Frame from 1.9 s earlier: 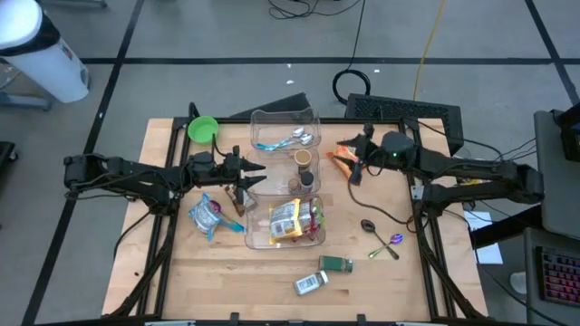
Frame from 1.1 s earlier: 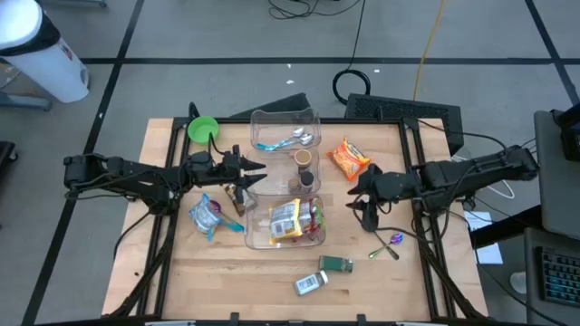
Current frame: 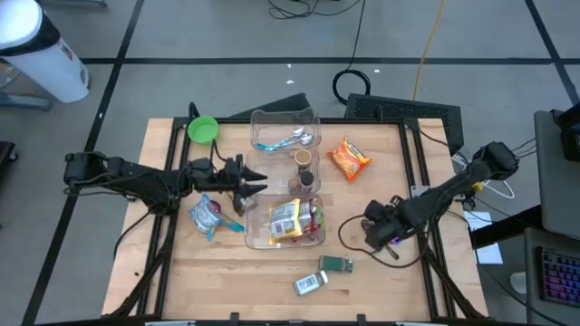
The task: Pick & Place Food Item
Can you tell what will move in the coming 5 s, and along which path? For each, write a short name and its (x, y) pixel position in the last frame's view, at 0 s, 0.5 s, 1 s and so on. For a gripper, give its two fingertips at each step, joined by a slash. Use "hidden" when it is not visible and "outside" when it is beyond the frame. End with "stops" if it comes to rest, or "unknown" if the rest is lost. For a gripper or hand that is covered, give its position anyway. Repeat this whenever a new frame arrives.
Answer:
black spoon: (379, 238) (379, 238) (379, 238) (372, 233) (362, 224) (346, 212) (327, 196) (313, 194) (312, 194) (312, 193) (309, 189)
iridescent purple spoon: (387, 244) (387, 244) hidden hidden hidden (406, 240) stops
robot's left gripper: (268, 179)/(268, 187) (268, 187)/(268, 196) (268, 187)/(268, 196) (268, 187)/(268, 195) (268, 185)/(268, 194) (268, 185)/(268, 194) (269, 188)/(267, 198) (298, 194)/(297, 204) (304, 187)/(303, 197) (314, 189)/(313, 199) (317, 190)/(316, 198)
robot's right gripper: (376, 228)/(382, 219) (375, 234)/(381, 225) (374, 235)/(380, 226) (376, 236)/(378, 233) (367, 224)/(367, 224) (345, 213)/(345, 213) (327, 195)/(327, 195) (311, 195)/(311, 195) (310, 193)/(310, 193) stops

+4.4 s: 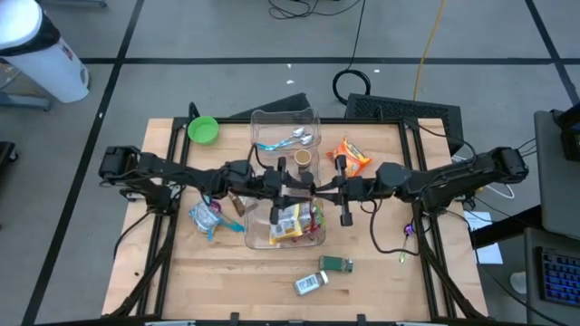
black spoon: (313, 193) (310, 191) (305, 182) (299, 171) (292, 138) (298, 121) (298, 122) (296, 127) (294, 130) stops
robot's left gripper: (311, 188)/(310, 199) (317, 189)/(316, 199) (317, 193)/(316, 195) (302, 175)/(302, 176) (284, 140)/(284, 141) (286, 128)/(286, 128) (287, 129)/(287, 129) (281, 133)/(281, 134) (283, 135)/(283, 136) (284, 139)/(284, 139) (285, 139)/(285, 141)
robot's right gripper: (311, 192)/(311, 191) (309, 191)/(309, 190) (309, 191)/(308, 190) (315, 190)/(315, 179) (328, 187)/(329, 172) (328, 198)/(329, 184) (339, 203)/(339, 191) stops

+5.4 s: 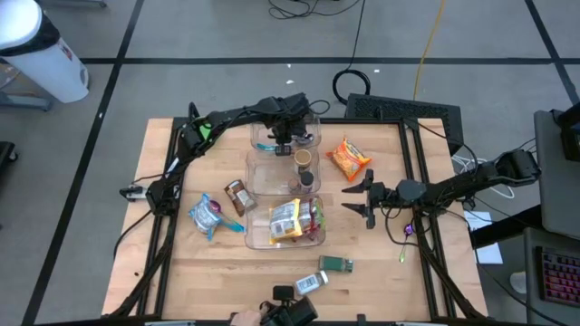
robot's left gripper: (286, 139)/(286, 140) (286, 137)/(286, 141) (276, 122)/(275, 131) (269, 111)/(270, 122) (240, 139)/(245, 152) (243, 169)/(246, 179) (254, 173)/(255, 183) (218, 140)/(222, 149) (220, 175)/(222, 183) (220, 194)/(223, 202) (206, 187)/(210, 195)

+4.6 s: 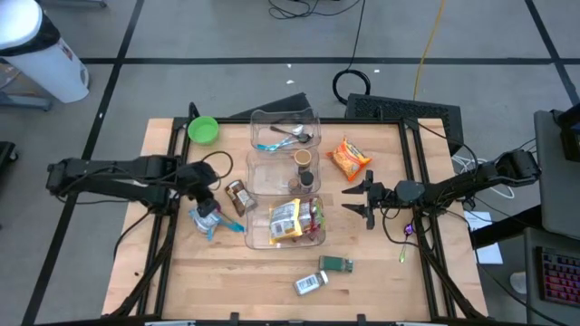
robot's left gripper: (215, 196)/(218, 203) (204, 185)/(208, 193) (200, 186)/(205, 192) (200, 189)/(205, 195) (201, 190)/(205, 196) (204, 187)/(207, 191) (202, 191)/(208, 194) (204, 185)/(206, 190) (232, 188)/(233, 193) (237, 206)/(238, 211) (231, 229)/(233, 235)

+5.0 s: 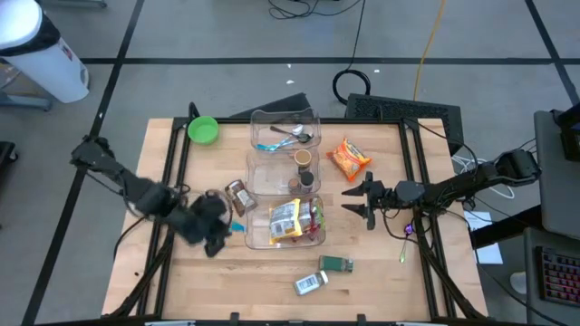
blue snack bag: hidden (205, 216) (205, 216) (205, 216) (204, 215) (203, 214) (202, 212) (204, 210) (207, 217) (218, 220) (231, 222)
blue plastic spoon: (221, 223) (221, 223) (221, 223) (221, 223) (221, 223) (221, 222) (221, 220) (221, 220) (222, 228) (222, 236) (222, 242)
robot's left gripper: (231, 229)/(233, 235) (218, 247)/(223, 252) (222, 240)/(228, 244) (210, 231)/(215, 234) (204, 226)/(213, 231) (200, 224)/(214, 231) (200, 222)/(209, 226) (202, 222)/(203, 222) (203, 225)/(204, 225) (199, 225)/(199, 225) (222, 220)/(222, 220)
robot's right gripper: (341, 205)/(341, 194) (351, 234)/(348, 222) (355, 243)/(352, 231) stops

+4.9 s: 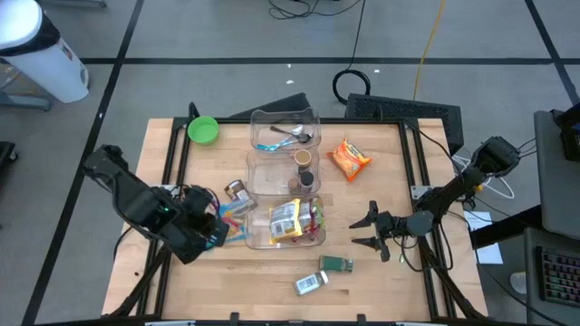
blue snack bag: (227, 223) (244, 221) (261, 219) (268, 219) (262, 223) stops
robot's left gripper: (217, 222)/(217, 222) (253, 223)/(254, 223) (261, 217)/(261, 217) (265, 224)/(265, 224) (264, 226)/(265, 226) (265, 225)/(266, 225) (267, 222)/(273, 226) (273, 197)/(280, 204) (247, 188)/(255, 198) (260, 203)/(264, 213) (243, 181)/(244, 192)
robot's right gripper: (351, 241)/(349, 229) (353, 240)/(350, 227) (349, 234)/(348, 220) (349, 234)/(348, 221) (349, 234)/(348, 221) (349, 234)/(348, 221) (349, 234)/(348, 221) (349, 234)/(347, 221) (349, 234)/(347, 221) (346, 223)/(346, 210) (341, 197)/(344, 186)

